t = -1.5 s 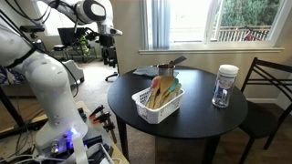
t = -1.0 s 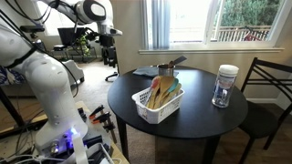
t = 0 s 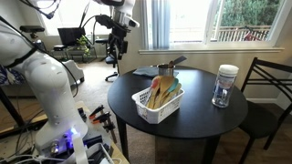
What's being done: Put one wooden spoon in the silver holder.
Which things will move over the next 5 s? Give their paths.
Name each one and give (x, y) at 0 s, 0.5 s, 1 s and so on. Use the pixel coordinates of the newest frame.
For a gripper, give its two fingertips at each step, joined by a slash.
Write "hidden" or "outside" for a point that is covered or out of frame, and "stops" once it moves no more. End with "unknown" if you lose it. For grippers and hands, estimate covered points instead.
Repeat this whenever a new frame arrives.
gripper: (119, 60)/(111, 54) (129, 56)/(117, 51) (140, 55)/(129, 49) (142, 55)/(132, 49) (144, 56)/(134, 49) (149, 57)/(141, 51) (158, 61)/(154, 56) (164, 65)/(163, 61) (166, 70)/(168, 67) (165, 74)/(169, 73) (163, 75)/(167, 76)

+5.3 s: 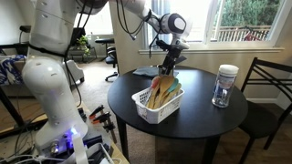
gripper: (163, 74)/(167, 75) (164, 74)/(168, 76) (165, 75)/(168, 76) (165, 75)/(169, 77) (166, 75)/(169, 77) (166, 76)/(169, 77) (166, 77)/(169, 80) (166, 79)/(168, 81) (167, 81)/(167, 81) (167, 79)/(167, 79) (170, 63)/(170, 63)

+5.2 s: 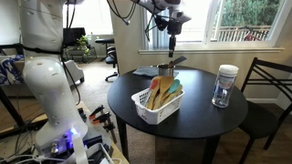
gripper: (171, 57)/(171, 58) (170, 58)/(170, 58) (168, 65)/(169, 66) (168, 72)/(169, 74) (168, 75)/(169, 76) (168, 75)/(169, 76) (170, 75)/(171, 76) (170, 77)/(170, 79) (170, 78)/(170, 82) (169, 79)/(170, 82) (163, 78)/(165, 82)

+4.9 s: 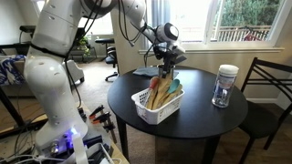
wooden spatula: (160, 92) (158, 92) (156, 90) (157, 85) (157, 75) (156, 64) (156, 51) (161, 51) (164, 53) stops
gripper: (164, 78)/(165, 82) (163, 80)/(164, 82) (163, 82)/(163, 83) (165, 78)/(165, 78) (163, 64)/(163, 64) (162, 53)/(162, 53) (161, 37)/(161, 37) (164, 36)/(163, 35) (166, 39)/(165, 39) (164, 37)/(163, 36) (166, 39)/(165, 38)

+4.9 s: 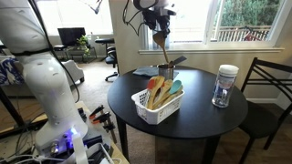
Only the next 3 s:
wooden spatula: (164, 53) (165, 55) (165, 58) (167, 59) (168, 63) (169, 66) (172, 67)
gripper: (165, 38)/(164, 37) (167, 42)/(167, 41) (170, 48)/(170, 47) (173, 50)/(174, 49) (171, 57)/(172, 56) (167, 57)/(171, 55) (170, 55)/(177, 50)

